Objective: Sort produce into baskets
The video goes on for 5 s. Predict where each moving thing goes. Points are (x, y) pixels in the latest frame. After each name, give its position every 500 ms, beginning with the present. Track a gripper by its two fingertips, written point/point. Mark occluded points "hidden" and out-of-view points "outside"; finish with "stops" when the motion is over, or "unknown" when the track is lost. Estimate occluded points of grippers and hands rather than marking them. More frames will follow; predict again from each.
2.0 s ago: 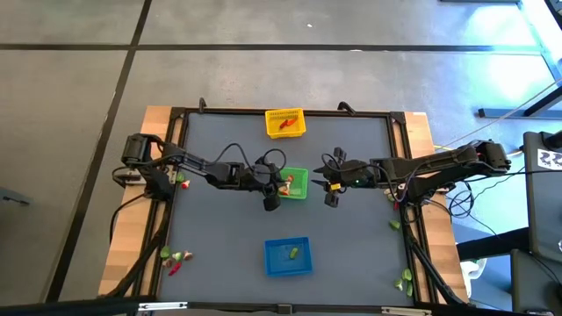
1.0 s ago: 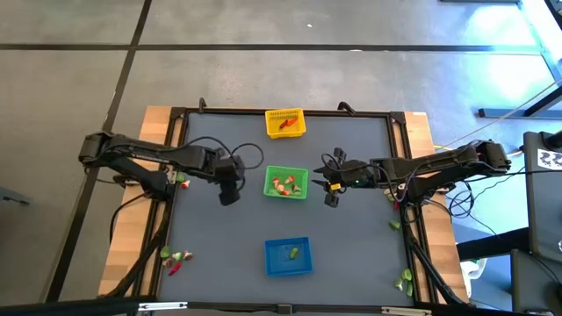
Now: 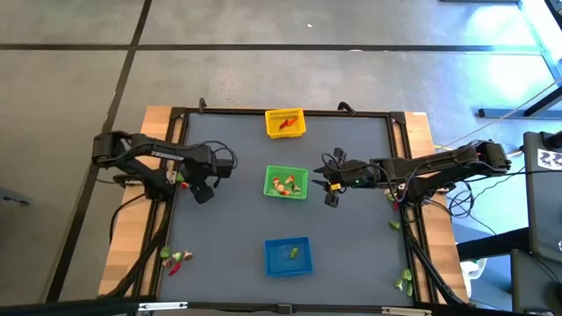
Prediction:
red and white radish piece: (185, 184) (185, 184) hidden hidden (262, 172) hidden hidden hidden (271, 190) stops
robot's left gripper: (189, 181)/(193, 188) (183, 185)/(185, 191) (193, 185)/(195, 187) (232, 178)/(233, 182) (266, 171)/(267, 175) (279, 170)/(279, 173) (278, 178)/(278, 182) (276, 175)/(278, 184) (254, 173)/(257, 182) (222, 171)/(226, 180) (191, 172)/(197, 179)

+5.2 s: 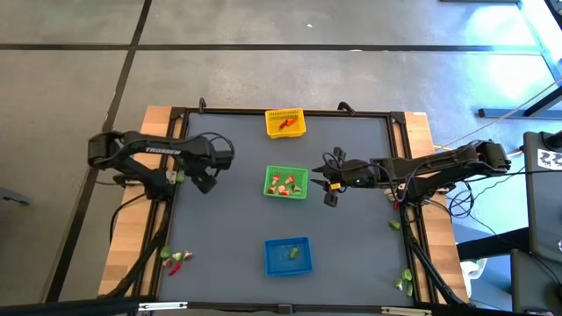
green vegetable wedge: (180, 177) (180, 177) (180, 177) (184, 178) (210, 185) (237, 192) (260, 198) hidden (250, 241) hidden hidden
robot's left gripper: (188, 171)/(194, 178) (180, 172)/(185, 180) (178, 176)/(181, 181) (184, 177)/(185, 178) (208, 171)/(208, 171) (232, 178)/(232, 178) (258, 201)/(258, 201) (273, 229)/(273, 230) (254, 228)/(254, 231) (252, 233)/(249, 243) (251, 236)/(249, 244)
robot's right gripper: (310, 179)/(312, 170) (310, 179)/(312, 170) (311, 180)/(313, 171) (311, 180)/(313, 171) (311, 179)/(313, 171) (312, 180)/(314, 172) (311, 178)/(313, 170) (310, 186)/(312, 178) (309, 185)/(311, 176) (309, 187)/(310, 178) (310, 194)/(310, 186)

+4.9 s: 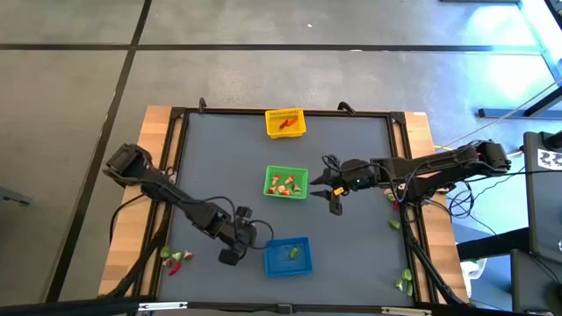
green vegetable wedge: hidden hidden (274, 250) (279, 249) (283, 249) stops
robot's left gripper: (252, 237)/(249, 245) (251, 238)/(250, 242) (275, 249)/(274, 254) (287, 253)/(287, 258) (285, 244)/(284, 255) (250, 243)/(252, 251) (213, 247)/(215, 255) (193, 253)/(195, 262) (186, 256)/(189, 265) (188, 255)/(190, 261) (194, 258)/(194, 258)
robot's right gripper: (310, 193)/(310, 185) (313, 205)/(312, 196) (324, 238)/(322, 229) (325, 238)/(324, 228) (324, 235)/(323, 225) stops

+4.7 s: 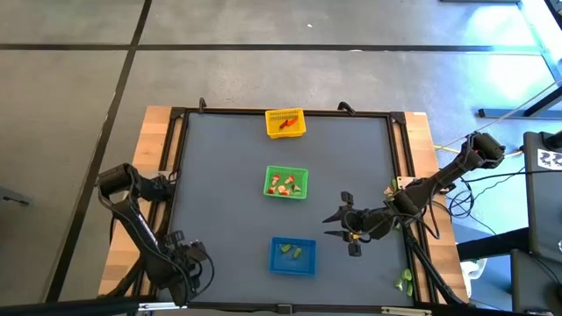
robot's left gripper: (188, 257)/(189, 260) (204, 255)/(204, 256) (240, 238)/(240, 239) (271, 202)/(271, 203) (281, 180)/(282, 181) (280, 174)/(284, 183) (290, 199)/(292, 208) (297, 210)/(298, 223) (268, 236)/(269, 251) (219, 247)/(225, 260) (181, 250)/(193, 260)

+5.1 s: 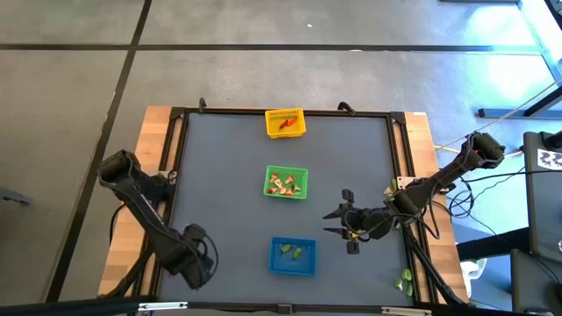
pale green and white produce piece: hidden hidden hidden hidden hidden hidden hidden (267, 238) (281, 206) hidden hidden
robot's left gripper: (179, 251)/(191, 260) (174, 253)/(187, 262) (175, 251)/(187, 260) (176, 254)/(182, 259) (181, 255)/(183, 257) (199, 243)/(201, 245) (229, 234)/(231, 237) (268, 238)/(269, 242) (282, 204)/(284, 207) (281, 177)/(283, 179) (280, 173)/(282, 176)

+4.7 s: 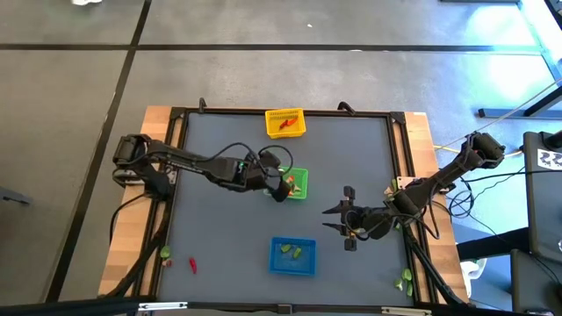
robot's left gripper: (280, 170)/(282, 172) (280, 176)/(283, 178) (281, 175)/(284, 177) (282, 177)/(284, 179) (281, 180)/(288, 187) (269, 208)/(273, 217) (242, 242)/(244, 252) (210, 259)/(217, 267) (192, 270)/(201, 275) (188, 262)/(197, 267) (193, 262)/(196, 264)

